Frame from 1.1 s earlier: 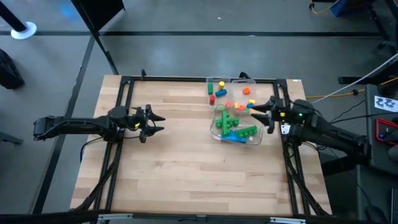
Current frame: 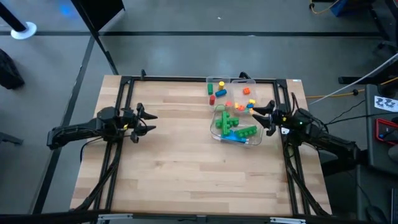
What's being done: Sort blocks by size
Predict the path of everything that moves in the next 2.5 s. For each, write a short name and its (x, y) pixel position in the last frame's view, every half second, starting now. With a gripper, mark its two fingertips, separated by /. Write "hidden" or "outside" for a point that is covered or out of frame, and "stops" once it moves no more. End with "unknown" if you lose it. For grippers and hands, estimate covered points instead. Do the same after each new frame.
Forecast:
robot's right gripper: (252, 115)/(252, 109) (257, 128)/(254, 120) (250, 121)/(250, 113) stops

